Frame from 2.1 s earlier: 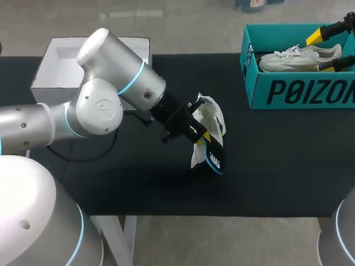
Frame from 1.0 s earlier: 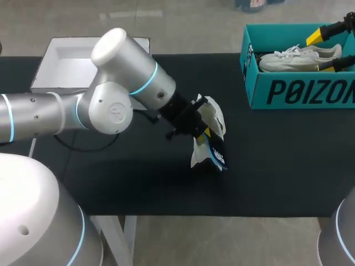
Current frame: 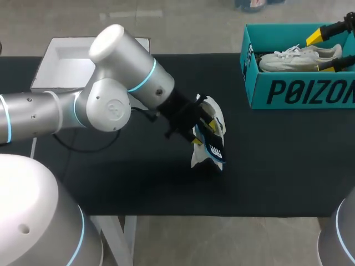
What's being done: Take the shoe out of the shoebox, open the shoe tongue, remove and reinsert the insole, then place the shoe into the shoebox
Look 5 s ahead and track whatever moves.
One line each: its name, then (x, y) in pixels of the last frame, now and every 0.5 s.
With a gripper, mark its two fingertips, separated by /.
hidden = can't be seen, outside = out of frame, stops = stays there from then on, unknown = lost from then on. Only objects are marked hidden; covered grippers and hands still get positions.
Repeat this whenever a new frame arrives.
black insole with blue edge: (210, 140) (209, 138) (210, 134) (210, 134) (209, 133) (209, 132) stops
robot's left gripper: (213, 130)/(201, 142) (204, 137)/(203, 138) (204, 132)/(204, 133) (209, 130)/(204, 136) (205, 136)/(202, 139) (204, 134)/(204, 134) (206, 131)/(204, 134) (207, 134)/(203, 138) (205, 135)/(205, 136) (211, 134)/(206, 139) (204, 138)/(204, 139)

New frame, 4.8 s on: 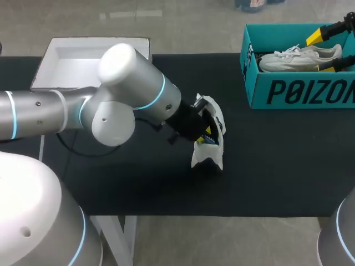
robot's left gripper: (208, 134)/(204, 139) (206, 142)/(206, 142) (213, 127)/(200, 140) (207, 131)/(197, 137) (208, 139)/(208, 139) (208, 152)/(208, 152) (212, 154)/(212, 154) (211, 153)/(211, 153) (208, 154)/(208, 154) (210, 149)/(210, 149) (209, 139)/(209, 139)

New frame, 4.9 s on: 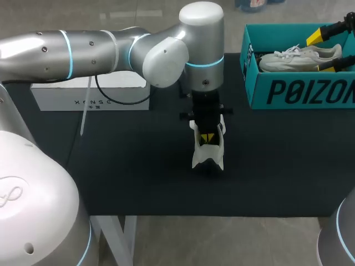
robot's left gripper: (207, 140)/(207, 140) (210, 136)/(210, 136) (206, 131)/(206, 131) (211, 128)/(199, 130) (218, 124)/(192, 128) (218, 119)/(193, 123) (213, 110)/(197, 113) (208, 115)/(208, 115) (209, 114)/(209, 114) (202, 125)/(202, 125) (210, 133)/(210, 133)

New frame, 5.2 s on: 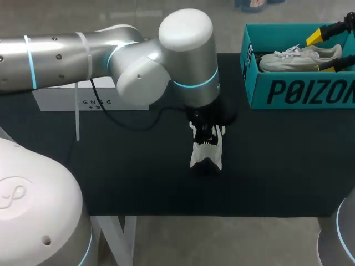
white sneaker with black logo: (207, 135) (207, 135) (207, 135) (207, 135) (207, 135) (207, 135) (207, 135) (207, 133) (211, 127) (208, 119) (201, 111)
black insole with blue edge: (207, 135) (207, 135) (207, 135) (207, 135) (207, 135) (207, 135) hidden hidden hidden (207, 120) (200, 115)
robot's left gripper: (209, 135)/(208, 139) (205, 129)/(201, 141) (208, 127)/(202, 150) (208, 130)/(203, 153) (207, 128)/(205, 152) (207, 136)/(206, 158) (209, 148)/(207, 169) (210, 159)/(209, 167) (207, 156)/(206, 159) (191, 139)/(189, 141) (191, 139)/(189, 141)

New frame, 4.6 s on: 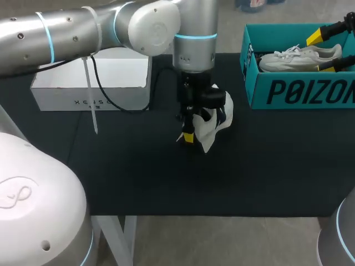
white sneaker with black logo: (207, 117) (200, 110) (192, 103) (187, 99) (168, 82) (162, 75) (139, 70) (108, 59) (92, 45) (90, 40) (87, 41)
black insole with blue edge: (207, 120) (199, 113) (191, 107) (186, 104) hidden hidden hidden hidden hidden hidden hidden
robot's left gripper: (192, 139)/(190, 141) (187, 137)/(185, 139) (155, 115)/(151, 116) (149, 112)/(145, 113) (117, 81)/(112, 81) (113, 73)/(108, 72) (96, 64)/(91, 63) (62, 51)/(57, 50) (45, 38)/(41, 37) (44, 34)/(40, 33) (42, 30)/(38, 30)

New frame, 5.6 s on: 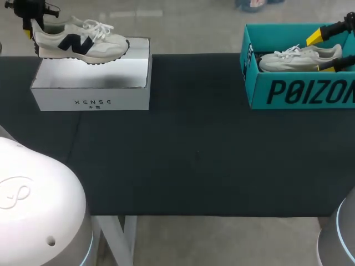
white sneaker with black logo: (80, 43) (85, 54) (90, 66) (92, 72) (94, 77) (96, 84) stops
robot's left gripper: (35, 38)/(31, 37) (42, 51)/(38, 51) (49, 63)/(46, 62) (53, 71)/(49, 70) (54, 77)/(51, 76) (59, 85)/(54, 84) (68, 77)/(46, 73) (64, 56)/(38, 54) (67, 52)/(39, 48) (67, 50)/(38, 47) (65, 45)/(36, 43)
robot's right gripper: (307, 45)/(317, 67) (307, 45)/(317, 67) (307, 45)/(317, 67) (307, 45)/(317, 67) (307, 45)/(317, 67) (307, 45)/(317, 67) (307, 45)/(317, 67) (304, 16)/(310, 38) outside/(310, 14) (310, 3)/(327, 15) (308, 9)/(333, 11)

